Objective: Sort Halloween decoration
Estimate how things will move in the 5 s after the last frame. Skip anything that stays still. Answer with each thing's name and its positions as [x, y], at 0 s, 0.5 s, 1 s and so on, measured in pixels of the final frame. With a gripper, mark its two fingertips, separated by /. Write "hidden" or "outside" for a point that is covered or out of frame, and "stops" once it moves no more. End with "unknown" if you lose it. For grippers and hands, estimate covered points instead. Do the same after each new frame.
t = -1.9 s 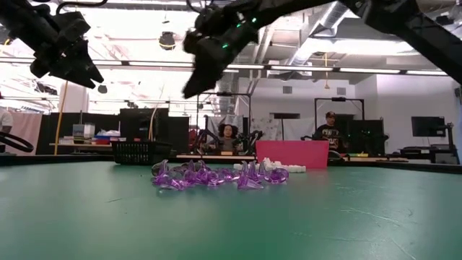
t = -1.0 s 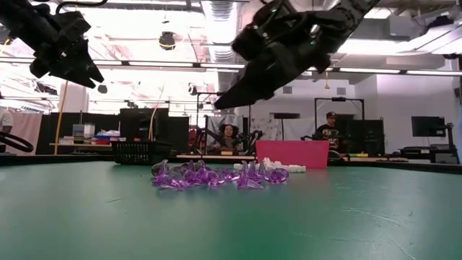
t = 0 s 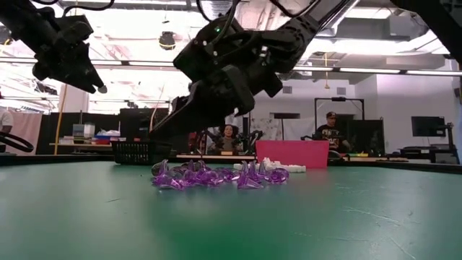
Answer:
smoky gray claw ring: [159, 170] [159, 170] [150, 169] [148, 168] [146, 168] [146, 166] [148, 149] [151, 116] [155, 103] [159, 106] hidden
robot's right gripper: [158, 133]/[151, 137] [164, 147]/[156, 146] [161, 165]/[155, 162] [148, 157]/[138, 150] [146, 176]/[137, 172] [148, 176]/[144, 174] [141, 145]/[139, 143] [142, 105]/[144, 105] [153, 102]/[156, 102] [159, 96]/[162, 97] [153, 116]/[158, 117]

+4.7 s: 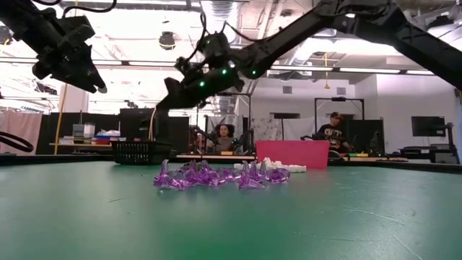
smoky gray claw ring: [200, 169] [200, 169] [200, 169] [200, 169] [200, 169] [200, 169] [200, 169] [200, 169] [200, 169] [197, 164] [183, 144]
robot's right gripper: [158, 106]/[162, 107] [147, 125]/[153, 126] [147, 121]/[154, 123] [188, 86]/[189, 89] [260, 84]/[259, 87] [228, 130]/[227, 131] [200, 151]/[196, 152] [196, 156]/[192, 155] [198, 174]/[195, 172] [199, 175]/[197, 174] [186, 155]/[186, 154]

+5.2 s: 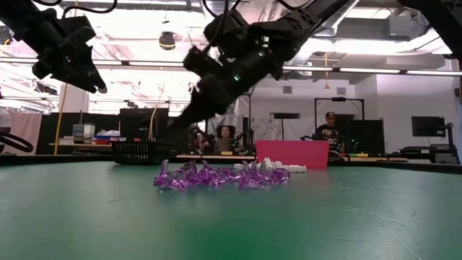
smoky gray claw ring: [173, 126] [169, 97] [153, 109] [143, 122] hidden hidden hidden hidden hidden hidden hidden
robot's right gripper: [172, 128]/[173, 128] [169, 93]/[173, 94] [149, 111]/[153, 112] [142, 122]/[151, 123] [174, 93]/[178, 95] [227, 87]/[226, 90] [202, 109]/[200, 112] [179, 134]/[174, 138] [186, 162]/[179, 164] [187, 175]/[182, 175] [186, 175]/[184, 176]

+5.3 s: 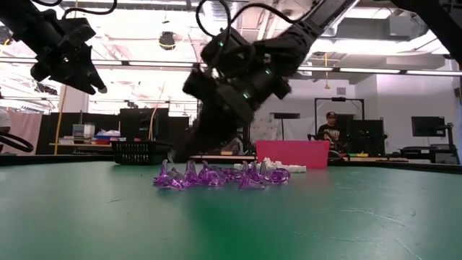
smoky gray claw ring: [175, 156] [154, 105] [149, 103] [141, 115] hidden hidden hidden hidden hidden hidden hidden
robot's right gripper: [174, 157]/[174, 158] [154, 106]/[157, 107] [148, 101]/[152, 103] [139, 114]/[143, 116] [142, 116]/[149, 118] [153, 103]/[159, 106] [227, 77]/[227, 82] [265, 82]/[264, 86] [247, 134]/[244, 138] [249, 154]/[246, 157] [249, 169]/[245, 171]

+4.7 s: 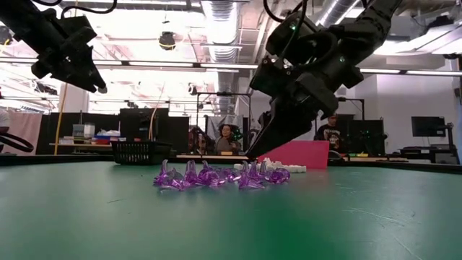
purple claw ring: [257, 173] [257, 173] [256, 173] [256, 173] [257, 173] [257, 173] [258, 165] [287, 131] [327, 97] hidden hidden
robot's right gripper: [251, 157]/[247, 159] [249, 169]/[246, 170] [248, 170]/[247, 170] [243, 141]/[243, 141] [250, 142]/[248, 146] [253, 176]/[251, 177] [253, 176]/[253, 176] [262, 127]/[262, 127] [370, 83]/[369, 83] outside outside

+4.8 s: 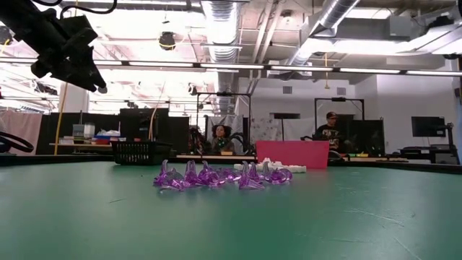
robot's right gripper: outside outside [424, 72]/[422, 82] [284, 90]/[285, 94] [253, 123]/[252, 127] [255, 147]/[253, 148] [261, 153]/[258, 154] [267, 150]/[261, 152] [275, 154]/[267, 156] [269, 151]/[258, 153] [264, 165]/[255, 166]

